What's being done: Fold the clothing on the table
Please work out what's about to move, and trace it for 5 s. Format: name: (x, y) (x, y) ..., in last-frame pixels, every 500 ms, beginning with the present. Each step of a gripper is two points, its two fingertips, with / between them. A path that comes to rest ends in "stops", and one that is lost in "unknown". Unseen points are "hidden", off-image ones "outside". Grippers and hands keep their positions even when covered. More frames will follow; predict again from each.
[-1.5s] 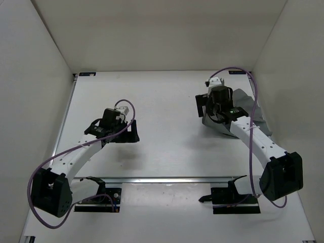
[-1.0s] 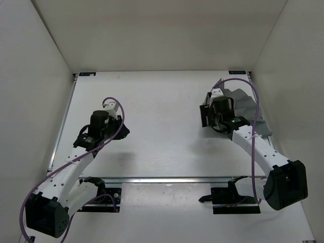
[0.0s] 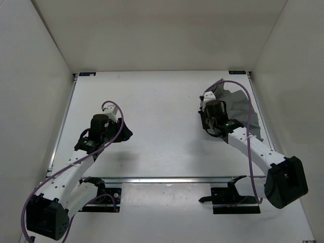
grey pleated skirt: (232, 112) (209, 111) (186, 111) (164, 107) (173, 140) (173, 140) (173, 140) (173, 140) (173, 138) (172, 127) (171, 116)
robot's left gripper: (124, 133)/(132, 133) (122, 133)/(130, 133) (123, 131)/(131, 131) (117, 130)/(125, 129) (115, 125)/(124, 123) (145, 104)/(153, 104) (163, 111)/(172, 111) (169, 114)/(178, 115) (175, 114)/(175, 114) (153, 104)/(153, 104) (124, 83)/(124, 83)
robot's right gripper: (202, 120)/(204, 120) (202, 123)/(203, 123) (202, 121)/(204, 121) (203, 93)/(205, 93) (208, 137)/(210, 137) (206, 141)/(207, 141) (204, 141)/(206, 141) (205, 141)/(206, 141) (205, 141)/(206, 141) (207, 121)/(208, 121) (210, 100)/(211, 99)

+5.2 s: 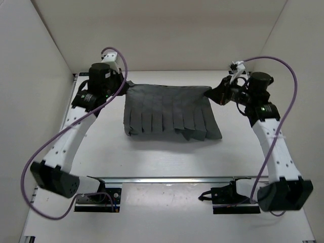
grey pleated skirt: (170, 111) (168, 120) (167, 129) (169, 133) (176, 135) (180, 136) (180, 136) (179, 136) (178, 138) (172, 138) (163, 139)
robot's left gripper: (127, 85)/(127, 85) (128, 50)/(129, 50) (135, 120)/(135, 120) (127, 132)/(127, 132) (138, 112)/(139, 112) (132, 111)/(141, 110) (139, 133)/(142, 132) (140, 139)/(143, 139) (139, 142)/(142, 142) (132, 135)/(137, 134) (129, 144)/(132, 143)
robot's right gripper: (205, 93)/(206, 92) (208, 50)/(209, 49) (197, 130)/(198, 130) (200, 137)/(201, 136) (206, 129)/(207, 129) (206, 117)/(218, 120) (220, 131)/(230, 135) (221, 141)/(232, 146) (224, 143)/(226, 144) (202, 121)/(203, 121) (160, 126)/(161, 126)

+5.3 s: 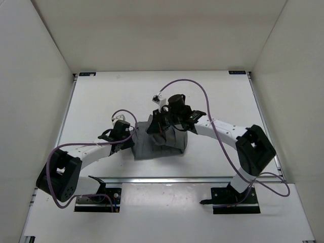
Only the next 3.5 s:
grey pleated skirt: (159, 140) (156, 142) (154, 142) (171, 131) (182, 129) (177, 132) stops
robot's left gripper: (130, 144)/(133, 143) (129, 143)/(132, 142) (124, 143)/(127, 142) (123, 144)/(126, 143) (123, 144)/(126, 143) (123, 144)/(127, 142) (129, 141)/(138, 138) unknown
robot's right gripper: (147, 132)/(147, 132) (136, 142)/(136, 142) (138, 148)/(139, 147) (160, 135)/(161, 135) (160, 139)/(166, 135) (161, 134)/(168, 129) (181, 130)/(190, 126) unknown

